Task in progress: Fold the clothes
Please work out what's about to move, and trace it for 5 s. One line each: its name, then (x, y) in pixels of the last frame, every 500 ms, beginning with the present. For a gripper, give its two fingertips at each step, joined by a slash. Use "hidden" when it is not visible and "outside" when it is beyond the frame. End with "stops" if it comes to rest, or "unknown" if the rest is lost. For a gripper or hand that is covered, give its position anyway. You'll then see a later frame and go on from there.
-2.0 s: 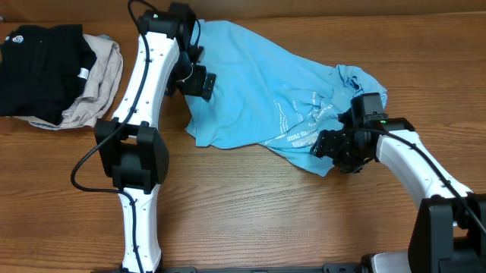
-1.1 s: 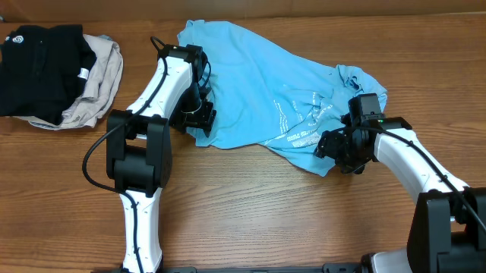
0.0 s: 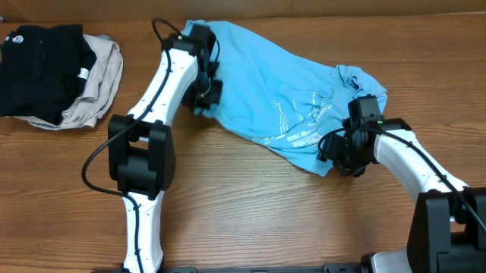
light blue T-shirt: (279, 97) (283, 96) (286, 97) (286, 91) (288, 84) (290, 99) (290, 115) (281, 115) (278, 118) stops
robot's left gripper: (209, 108)/(209, 108) (211, 92)/(211, 92) (203, 65)/(203, 65) (184, 40)/(184, 40) (180, 36)/(181, 36) (147, 16)/(147, 16) (163, 30)/(163, 30) (190, 50)/(190, 50) (198, 48)/(198, 48) stops
robot's right gripper: (318, 159)/(337, 168) (319, 166)/(330, 173) (330, 172)/(330, 172) (390, 122)/(390, 122) (415, 121)/(416, 121) (484, 116)/(484, 116) (471, 108)/(471, 108) (423, 90)/(437, 103) (361, 107)/(379, 121) (324, 150)/(345, 161) (323, 175)/(337, 185)

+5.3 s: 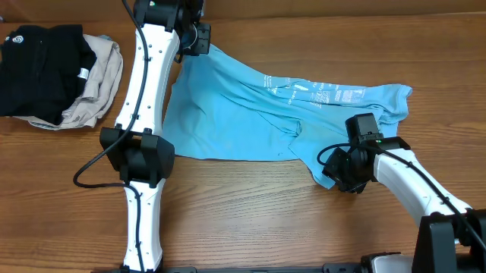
light blue T-shirt: (278, 118) (276, 117) (271, 112) (308, 80) (305, 88) (316, 114) stops
robot's left gripper: (196, 49)/(196, 49) (192, 48)/(192, 48) (189, 40)/(189, 40) outside (174, 15)/(174, 15) (209, 65)/(209, 65) (216, 55)/(232, 59) (182, 66)/(210, 69) (187, 78)/(211, 78) (192, 80)/(210, 80) (194, 83)/(210, 82)
robot's right gripper: (324, 174)/(336, 182) (328, 181)/(329, 181) (371, 119)/(371, 119) outside (481, 93)/(481, 93) (445, 126)/(445, 126) stops

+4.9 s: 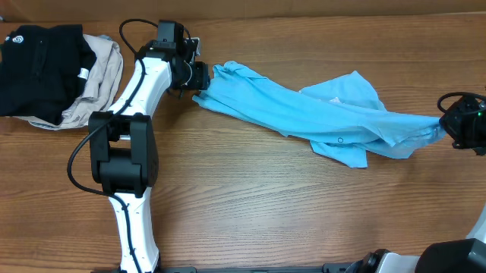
light blue T-shirt: (319, 117) (319, 117) (318, 115) (316, 111) (311, 76) (302, 83) (283, 92) (304, 56) (334, 8) (325, 33) (317, 59)
robot's left gripper: (194, 82)/(210, 82) (199, 84)/(207, 83) (205, 86)/(205, 86) (189, 35)/(189, 35) outside outside outside outside outside (114, 14)/(115, 14) (110, 52)/(110, 52)
robot's right gripper: (443, 125)/(444, 126) (443, 125)/(444, 126) (443, 125)/(444, 126) (446, 116)/(447, 116) outside outside outside outside outside (479, 1)/(479, 1) outside

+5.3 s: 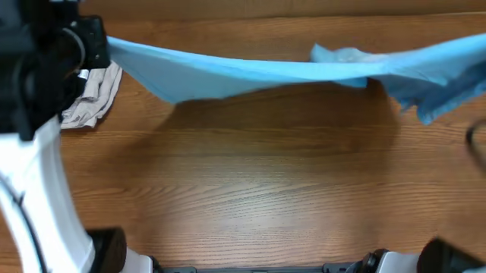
light blue T-shirt: (311, 74) (223, 119) (152, 154) (153, 150) stops
robot's left gripper: (86, 34)/(86, 34) (11, 26)/(11, 26) outside (106, 0)/(106, 0) (107, 6)/(108, 6) (108, 10)/(108, 10) stops
robot's right gripper: outside outside outside (337, 72)/(357, 75) (242, 156)/(261, 149) (233, 212)/(252, 198) (232, 219)/(246, 199) (231, 187)/(246, 175) (225, 157)/(243, 157) (238, 154)/(245, 156) (239, 157)/(240, 157)

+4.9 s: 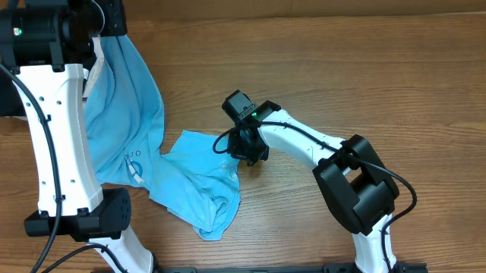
light blue T-shirt: (153, 150) (155, 149) (206, 114) (237, 103) (243, 107) (245, 108) (245, 108) (245, 107) (252, 101) (277, 82) (263, 85)
robot's left gripper: (110, 14)/(110, 14) (111, 14)/(111, 14) (111, 11)/(111, 11) (134, 11)/(135, 11) (160, 33)/(160, 33) (166, 33)/(166, 33) (168, 32)/(168, 32) (168, 32)/(168, 32) (159, 16)/(159, 16) outside outside
robot's right gripper: (238, 157)/(243, 158) (245, 145)/(246, 145) (346, 66)/(346, 67) (358, 77)/(377, 90) (315, 121)/(333, 126) (312, 148)/(330, 154) (312, 147)/(325, 151) (318, 150)/(318, 150) (376, 97)/(376, 97) outside outside

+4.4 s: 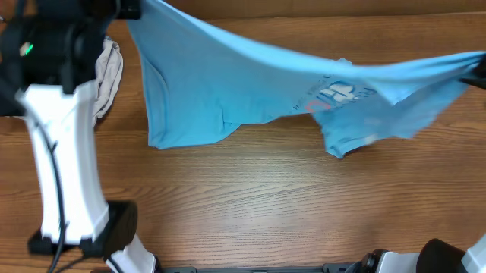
light blue T-shirt: (281, 83) (262, 77) (266, 114) (305, 61) (311, 20) (292, 35) (284, 60) (288, 86) (287, 114) (285, 110) (283, 106)
robot's left gripper: outside outside outside outside outside (120, 22)/(120, 22) (134, 65)/(134, 65) (133, 108)/(133, 108) (140, 155)/(140, 155) (150, 146)/(150, 146) (150, 118)/(150, 118)
robot's right gripper: outside outside outside outside outside (432, 19)/(432, 19) (466, 71)/(466, 71) (457, 130)/(457, 131) (428, 188)/(428, 188) (432, 156)/(432, 156) (408, 116)/(408, 116)

